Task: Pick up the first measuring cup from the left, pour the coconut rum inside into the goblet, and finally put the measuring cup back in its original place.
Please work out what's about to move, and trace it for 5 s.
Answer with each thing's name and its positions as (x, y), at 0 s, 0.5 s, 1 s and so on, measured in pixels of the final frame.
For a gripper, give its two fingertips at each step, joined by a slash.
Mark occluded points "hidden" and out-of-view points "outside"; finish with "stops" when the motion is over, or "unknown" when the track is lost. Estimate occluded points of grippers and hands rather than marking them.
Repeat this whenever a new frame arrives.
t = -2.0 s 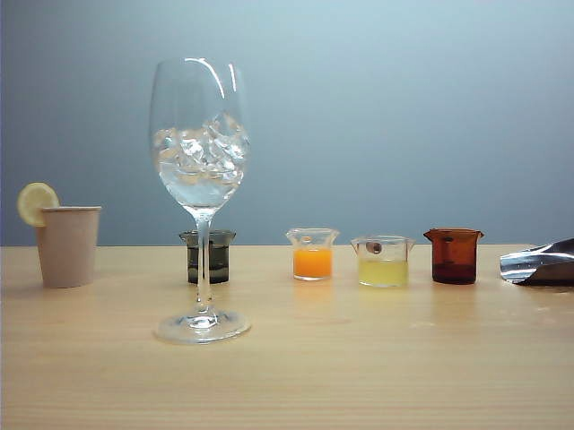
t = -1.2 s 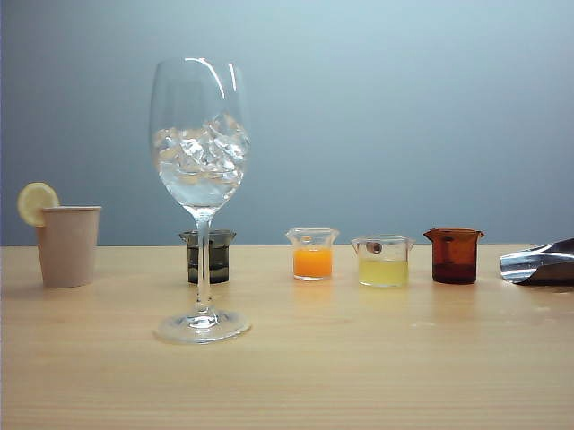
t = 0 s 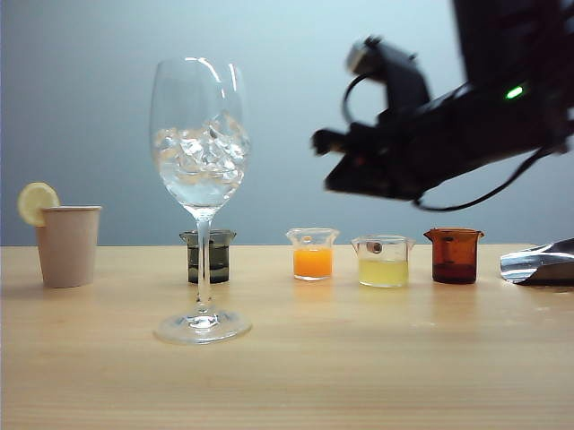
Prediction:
smoky gray measuring cup: (207, 256) (207, 256) (207, 256) (207, 256) (207, 256) (207, 256) (207, 256) (206, 250) (211, 221) (231, 181) (258, 142)
clear goblet with ice: (201, 201) (186, 201) (180, 201) stops
robot's left gripper: outside outside outside outside outside outside outside outside (6, 25)/(6, 25) (28, 6)/(28, 6) outside
robot's right gripper: (328, 184)/(329, 184) (268, 195)/(269, 195) (239, 219)/(240, 220) (221, 248)/(240, 248) (180, 259)/(238, 259) (178, 261)/(235, 262) (171, 258)/(227, 264) (185, 260)/(218, 261) (192, 223)/(224, 226) (208, 184)/(239, 187) (243, 145)/(272, 149)

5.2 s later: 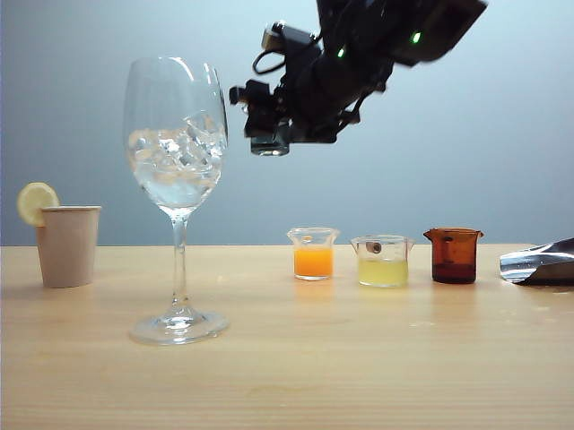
smoky gray measuring cup: (268, 128) (314, 84) (300, 45) (266, 35) (266, 38) (258, 27) (252, 24) (252, 27) (250, 24) (245, 31) (245, 36)
robot's left gripper: outside outside (148, 32)/(148, 32) (125, 20)/(125, 20) (130, 8)/(130, 8) stops
robot's right gripper: (250, 133)/(280, 138) (288, 88)/(320, 97) (283, 52)/(316, 66) (239, 39)/(274, 54) (239, 42)/(274, 55) (225, 27)/(260, 40) (223, 35)/(258, 45) (227, 38)/(259, 41) (226, 35)/(255, 31) (231, 51)/(256, 42) (229, 55)/(253, 38)

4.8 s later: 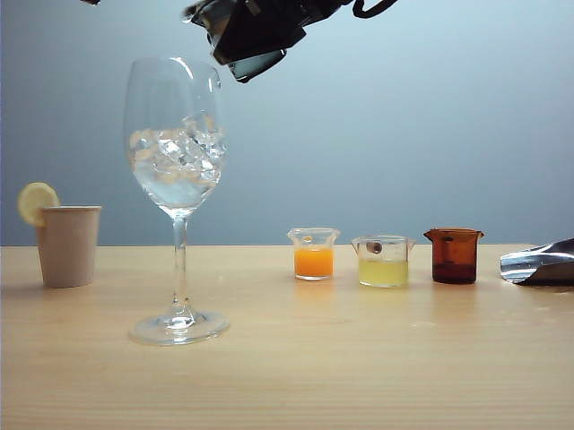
smoky gray measuring cup: (239, 33) (250, 38) (252, 30) (243, 18) (231, 18) (234, 25) (235, 26) (234, 25) (230, 21) (226, 17) (219, 8)
robot's right gripper: (225, 52)/(250, 38) (236, 60)/(256, 40) (237, 49)/(257, 27) (229, 35)/(247, 15) (217, 37)/(233, 14) (226, 48)/(237, 23) (230, 50)/(238, 21) (232, 51)/(238, 20) (227, 45)/(231, 12) (227, 43)/(226, 7) (218, 37)/outside

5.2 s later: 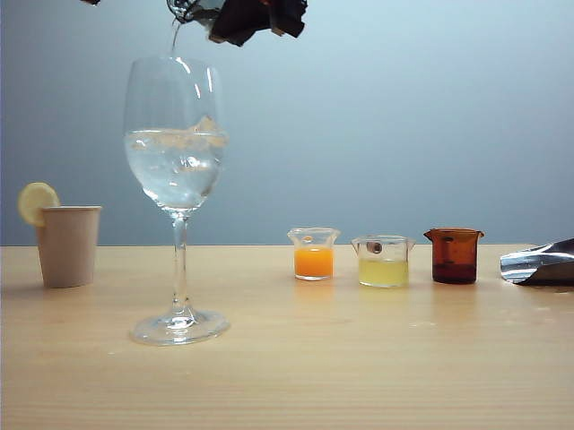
smoky gray measuring cup: (215, 4) (212, 3) (209, 2) (206, 1) (251, 3) (281, 86) (285, 192) (225, 250) (216, 259) stops
robot's right gripper: (214, 30)/outside (212, 29)/outside (214, 27)/outside (211, 24)/outside (236, 18)/outside (285, 99)/(310, 98) (261, 200)/(290, 200) (205, 255)/(237, 253) (195, 264)/(226, 261) (199, 262)/(232, 260) (177, 260)/(228, 260)

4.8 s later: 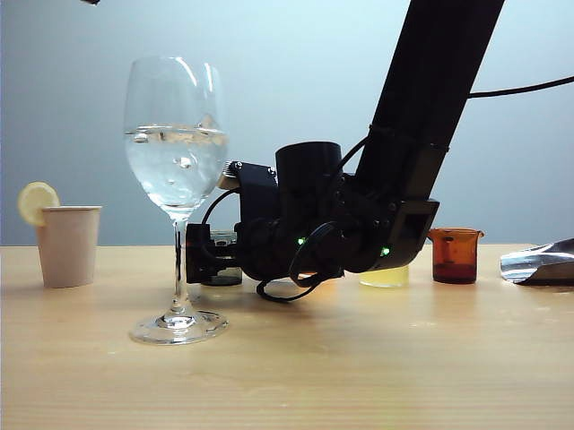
robot's left gripper: (130, 7)/(130, 7) (130, 7)/(130, 7) (130, 7)/(130, 7) (130, 7)/(130, 7) (130, 7)/(130, 7) (91, 51)/(91, 51) outside outside outside outside outside
robot's right gripper: (182, 259)/(240, 259) (181, 266)/(226, 268) (212, 278)/(257, 278) (293, 158)/(294, 159) (392, 84)/(393, 85) (539, 23)/(540, 23) outside outside outside outside outside

